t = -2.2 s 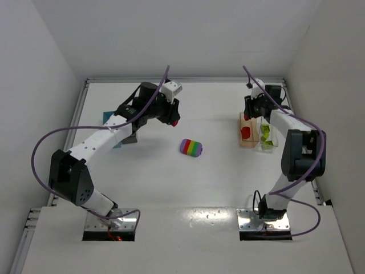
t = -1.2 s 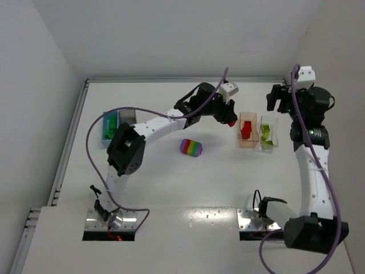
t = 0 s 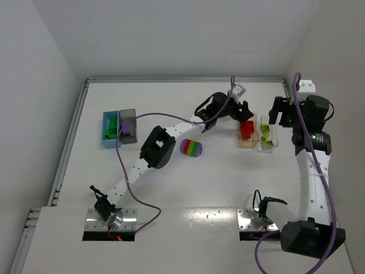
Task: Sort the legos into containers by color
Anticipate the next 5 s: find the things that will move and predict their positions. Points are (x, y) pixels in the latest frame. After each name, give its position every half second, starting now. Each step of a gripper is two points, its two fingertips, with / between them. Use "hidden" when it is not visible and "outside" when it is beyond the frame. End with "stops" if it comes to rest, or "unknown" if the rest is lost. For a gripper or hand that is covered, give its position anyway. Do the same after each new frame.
rounded purple lego: (184, 146) (184, 146) (184, 146) (184, 146) (184, 146) (183, 143) (182, 139) (172, 138) (168, 140) (150, 129) (139, 123)
red lego brick: (187, 147) (187, 147) (187, 147) (187, 147) (187, 147) (187, 145) (186, 140) (176, 138) (172, 141) (155, 129) (144, 123)
rounded purple lego: (199, 150) (199, 150) (199, 150) (199, 150) (199, 150) (199, 148) (199, 143) (191, 140) (186, 143) hidden hidden
robot's left gripper: (244, 107)/(254, 114) (229, 85)/(241, 94) (134, 84)/(152, 85) (113, 102)/(131, 102) (111, 105)/(129, 104) (114, 108)/(131, 108) (148, 133)/(156, 132) (162, 134)/(168, 133) (169, 136)/(171, 136) (152, 127)/(154, 127) (135, 121)/(138, 120)
robot's right gripper: (271, 112)/(291, 112) (245, 124)/(260, 118) (200, 141)/(207, 129) (189, 150)/(196, 137) (188, 153)/(195, 140) (188, 153)/(193, 143) (187, 146)/(192, 134) (175, 147)/(178, 134) (175, 147)/(178, 134) (179, 147)/(183, 135) (186, 150)/(190, 137)

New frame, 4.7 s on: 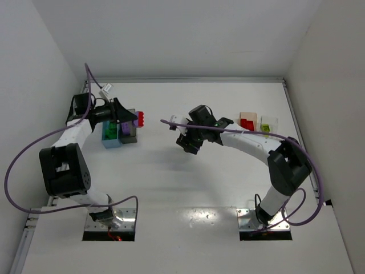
rounded purple lego: (136, 119) (142, 126) (154, 140) (157, 140) (162, 141) (163, 142) (144, 128) (128, 127) (128, 130) stops
red lego brick: (141, 119) (147, 127) (160, 141) (162, 141) (166, 143) (167, 143) (176, 145) (188, 138) (202, 128) (233, 123) (249, 122)
lime lego brick: hidden (192, 150) (187, 149) (180, 155) stops
thin green lego: hidden (194, 152) (190, 151) (183, 156) stops
thin green lego: hidden (196, 154) (192, 152) (185, 157) stops
rounded purple lego: hidden (199, 155) (195, 153) (188, 158) stops
robot's left gripper: (135, 117)/(138, 117) (140, 124)/(143, 124) (155, 137)/(157, 139) (156, 137)/(158, 139) (164, 138)/(165, 140) (165, 137)/(166, 139) (142, 122)/(144, 123) (122, 118)/(128, 118) (123, 121)/(135, 119) (121, 95)/(139, 98) (123, 99)/(141, 102)
robot's right gripper: (186, 150)/(190, 137) (186, 152)/(192, 143) (183, 150)/(190, 142) (176, 146)/(179, 139) (169, 143)/(168, 136) (167, 143)/(167, 141) (176, 146)/(176, 142) (188, 136)/(190, 132) (199, 128)/(202, 124) (236, 114)/(241, 112) (247, 119)/(253, 118)

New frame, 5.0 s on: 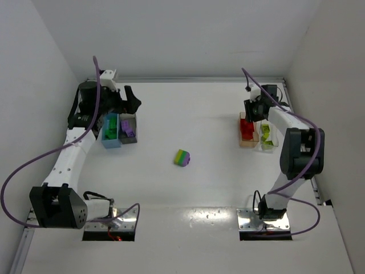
lime lego brick: (179, 156) (179, 156) (179, 156) (179, 156) (179, 156) (180, 156) (179, 156) hidden hidden hidden (190, 141)
thin green lego: (181, 158) (181, 158) (181, 158) (182, 158) (182, 158) (183, 158) (182, 159) (181, 159) (182, 159) (186, 155) (193, 142)
thin green lego: (183, 158) (183, 158) (183, 158) (183, 158) (184, 159) (185, 159) (183, 160) (183, 160) (184, 160) (187, 156) (196, 142)
rounded purple lego: (186, 159) (186, 159) (186, 159) (187, 160) (187, 161) (187, 161) (186, 161) (186, 162) (187, 162) (191, 157) (199, 142)
robot's left gripper: (123, 99)/(141, 102) (140, 115)/(155, 124) (166, 149)/(173, 164) (178, 147)/(174, 165) (181, 150)/(175, 166) (183, 148)/(176, 164) (186, 148)/(177, 163) (188, 150)/(177, 165) (187, 153)/(178, 163) (188, 149)/(184, 161) (192, 136)/(195, 150)
robot's right gripper: (247, 119)/(253, 118) (245, 116)/(257, 113) (245, 101)/(258, 96) (241, 113)/(254, 109) (242, 115)/(254, 110) (241, 116)/(253, 111) (241, 117)/(252, 113) (240, 118)/(252, 114) (241, 119)/(252, 115) (228, 125)/(236, 123) (205, 133)/(210, 133)

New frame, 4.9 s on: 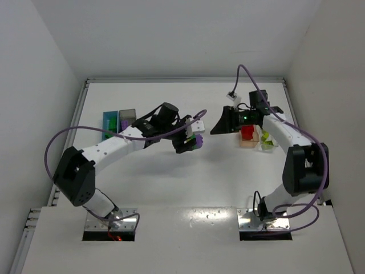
lime lego brick: (190, 140) (190, 143) (190, 143) (189, 144) hidden hidden hidden (176, 126) (217, 119) (251, 127) (264, 130)
thin green lego: (193, 141) (193, 144) (193, 144) (193, 144) (195, 132) (194, 121) (194, 124) (209, 118) (256, 105) (287, 112) (293, 116)
thin green lego: (196, 141) (196, 144) (196, 144) (195, 144) (197, 132) (197, 121) (196, 124) (211, 118) (258, 106) (288, 113) (295, 117)
rounded purple lego: (199, 141) (199, 144) (200, 144) (199, 144) (202, 132) (201, 121) (201, 124) (215, 119) (261, 107) (291, 115) (298, 120)
robot's left gripper: (191, 135)/(193, 149) (190, 138)/(194, 152) (191, 137)/(195, 151) (190, 138)/(194, 152) (186, 135)/(190, 149) (158, 138)/(166, 151) (152, 130)/(160, 134) (171, 124)/(178, 128) (215, 111)/(221, 119) (254, 124)/(258, 134) (260, 128)/(265, 138)
robot's right gripper: (211, 133)/(216, 132) (198, 134)/(203, 135) (196, 137)/(200, 138) (197, 140)/(199, 140) (197, 136)/(199, 136) (200, 117)/(202, 117) (199, 120)/(201, 121) (207, 116)/(210, 116) (266, 103)/(272, 103) (294, 111)/(302, 113) (299, 115)/(306, 117)

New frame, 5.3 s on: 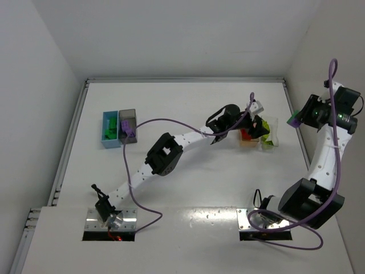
thin green lego: (292, 117) (292, 117) (291, 117) (286, 116) (244, 117) (194, 119) (188, 121) (184, 127) (185, 129) (188, 130) (182, 135)
thin green lego: (294, 118) (294, 118) (293, 118) (288, 117) (246, 117) (196, 118) (191, 121) (186, 127) (187, 128) (190, 129) (200, 121)
rounded purple lego: (297, 121) (296, 121) (295, 121) (290, 120) (249, 118) (200, 118) (195, 121) (190, 126) (191, 128) (193, 128) (204, 120)
robot's left gripper: (264, 122)/(269, 132) (270, 126)/(276, 137) (268, 121)/(276, 134) (262, 116)/(272, 129) (183, 72)/(197, 79) (174, 116)/(176, 121) (179, 122)/(179, 126) (184, 124)/(182, 127) (185, 127)/(185, 128) (186, 127)/(185, 128) (181, 131)/(181, 132)
robot's right gripper: (298, 116)/(305, 119) (298, 117)/(305, 119) (297, 117)/(304, 120) (294, 116)/(301, 119) (250, 114)/(254, 115) (200, 115)/(202, 115) (196, 117)/(195, 118) (190, 123)/(189, 123) (189, 124)/(189, 124) (192, 124)/(192, 123) (204, 116)/(205, 116)

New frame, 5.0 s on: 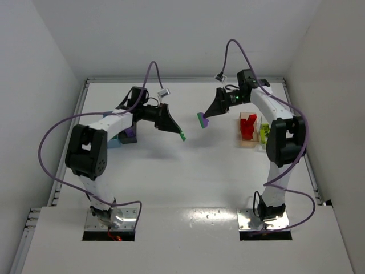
thin green lego: (182, 135) (132, 123) (108, 124) (110, 128) (111, 128) (111, 128) hidden hidden (111, 128) stops
thin green lego: (201, 120) (198, 122) (197, 123) (196, 123) (189, 127) (182, 130) (181, 134) (181, 137) (155, 130) (123, 121) (109, 126)
rounded purple lego: (204, 120) (202, 121) (200, 122) (199, 122) (192, 126) (186, 129) (185, 130) (184, 130) (195, 121) (198, 119) (197, 119)
robot's left gripper: (180, 130)/(180, 131) (123, 103)/(130, 105) (102, 121)/(109, 120) (101, 125)/(116, 123) (149, 121)/(151, 124) (174, 126)/(173, 130) (180, 128)/(180, 131) (180, 131)/(180, 133) (158, 133)/(160, 135) (107, 115)/(114, 116) (102, 125)/(111, 124)
robot's right gripper: (204, 116)/(205, 116) (202, 118)/(202, 117) (200, 118)/(201, 118) (199, 119)/(200, 118) (192, 122)/(192, 122) (184, 125)/(185, 124) (182, 127)/(182, 126) (183, 126)/(183, 126) (196, 113)/(197, 113) stops

